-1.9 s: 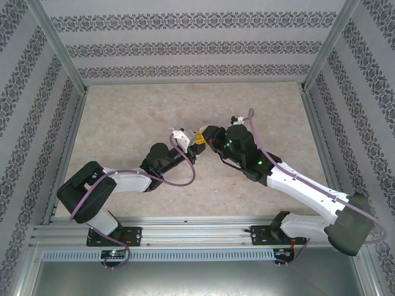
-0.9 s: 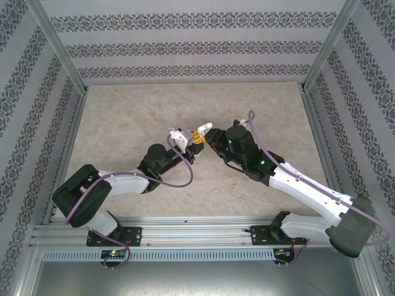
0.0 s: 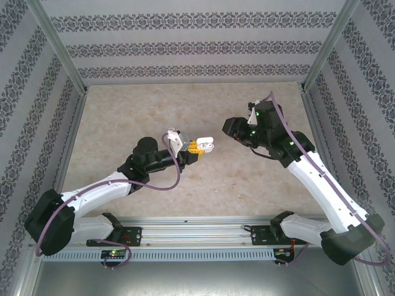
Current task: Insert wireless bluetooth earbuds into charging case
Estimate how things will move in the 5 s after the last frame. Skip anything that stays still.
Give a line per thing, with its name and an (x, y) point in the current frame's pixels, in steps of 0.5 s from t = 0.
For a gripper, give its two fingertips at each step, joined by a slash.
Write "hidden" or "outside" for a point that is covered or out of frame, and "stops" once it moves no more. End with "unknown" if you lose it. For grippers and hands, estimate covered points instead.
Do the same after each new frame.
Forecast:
white earbud charging case: (205, 145) (209, 151) (212, 151) (210, 148) (187, 135) (164, 130) (153, 131) stops
robot's left gripper: (201, 147)/(203, 149) (205, 154)/(206, 156) (209, 152)/(210, 154) (207, 147)/(208, 149) (193, 141)/(194, 142) (153, 132)/(154, 131) (151, 130)/(153, 129) (142, 135)/(150, 132) (136, 128)/(145, 126) (144, 145)/(153, 143) (149, 153)/(157, 152)
robot's right gripper: (224, 127)/(231, 131) (216, 130)/(221, 134) (205, 133)/(210, 137) (209, 137)/(214, 140) (225, 144)/(230, 147) (211, 156)/(219, 158) (194, 149)/(204, 149) (191, 149)/(203, 147) (192, 150)/(204, 147) (188, 160)/(201, 159) (180, 157)/(194, 156)

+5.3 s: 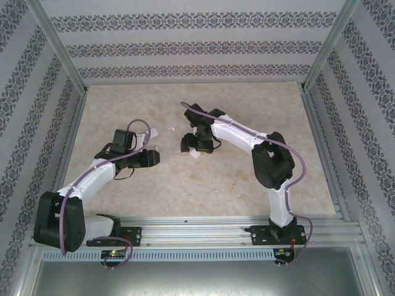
robot's left gripper: (151, 158)/(159, 158) (162, 160)/(169, 160) (175, 136)/(181, 136) (178, 138)/(184, 137) (178, 138)/(184, 137) (177, 142)/(183, 141) (171, 151)/(178, 151) (167, 158)/(173, 157) (167, 155)/(173, 156) (180, 140)/(186, 146) (189, 131)/(195, 136)
robot's right gripper: (186, 152)/(201, 152) (190, 157)/(204, 158) (184, 160)/(191, 161) (191, 159)/(197, 161) (201, 155)/(207, 156) (196, 148)/(208, 151) (191, 148)/(205, 147) (191, 153)/(204, 151) (193, 152)/(201, 151) (189, 127)/(197, 129) (189, 131)/(196, 134)

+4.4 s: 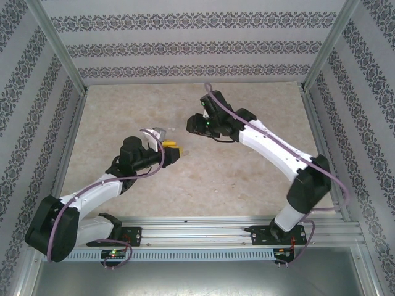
white earbud charging case: hidden hidden hidden hidden (186, 125) (186, 126) (186, 128) (186, 130) (183, 134) stops
robot's left gripper: (176, 143)/(182, 147) (189, 131)/(194, 137) (191, 129)/(195, 133) (192, 128)/(194, 130) (185, 126)/(187, 128) (190, 127)/(190, 129) (190, 128)/(190, 130) (177, 124)/(177, 128) (180, 133)/(180, 136) stops
robot's right gripper: (190, 127)/(198, 129) (189, 131)/(197, 134) (186, 130)/(193, 133) (183, 128)/(194, 132) (205, 117)/(214, 121) (190, 125)/(195, 126) (188, 125)/(190, 125) (189, 128)/(191, 128) (184, 133)/(185, 132) stops

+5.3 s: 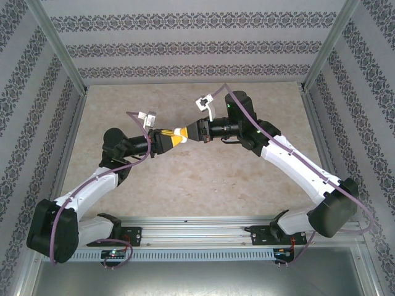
white earbud charging case: (180, 135) (178, 139) (158, 141) (152, 147) (145, 153) (144, 155) (145, 157) (146, 158) (151, 159) (157, 160) (160, 161)
white wireless earbud: hidden hidden hidden hidden (156, 149) hidden hidden hidden hidden hidden (188, 164)
robot's left gripper: (181, 135)/(181, 137) (178, 140)/(178, 143) (158, 142)/(159, 143) (144, 151)/(146, 152) (143, 156)/(146, 157) (144, 159)/(147, 160) (144, 159)/(147, 160) (145, 160)/(148, 161) (153, 161)/(155, 162) (161, 164)/(163, 165) (159, 163)/(161, 164)
robot's right gripper: (182, 132)/(183, 131) (184, 131)/(189, 131) (185, 130)/(192, 130) (157, 145)/(164, 144) (154, 145)/(163, 144) (156, 149)/(165, 147) (153, 148)/(161, 146) (159, 151)/(163, 149) (186, 165)/(191, 163) (186, 165)/(194, 162) (181, 162)/(189, 158)

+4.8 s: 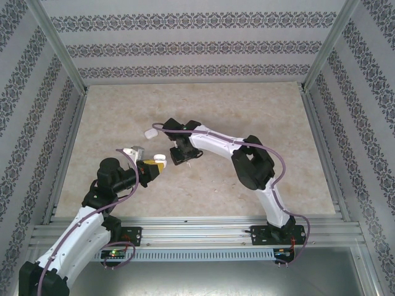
white earbud charging case: (160, 161) (160, 162) (161, 163) (165, 163) (175, 161) (174, 153) (173, 149) stops
white wireless earbud: (188, 163) (188, 164) (188, 165) (188, 165) hidden hidden hidden hidden (171, 149) stops
robot's left gripper: (159, 163)/(161, 164) (158, 163)/(160, 165) (159, 164)/(161, 165) (161, 164)/(163, 166) (176, 164)/(177, 166) (174, 152)/(176, 155) stops
robot's right gripper: (179, 161)/(188, 157) (184, 163)/(190, 160) (185, 164)/(190, 162) (191, 163)/(193, 163) (181, 141)/(182, 140) (167, 144)/(168, 143) (172, 144)/(172, 143) (173, 145)/(173, 145) (173, 147)/(173, 146) (171, 150)/(173, 149) (170, 153)/(177, 147)

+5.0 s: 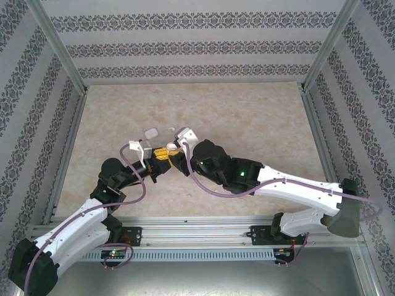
robot's right gripper: (170, 153)/(177, 147) (164, 153)/(176, 143) (172, 143)/(181, 138) (179, 146)/(183, 145) (178, 148)/(182, 147) (177, 149)/(181, 148) stops

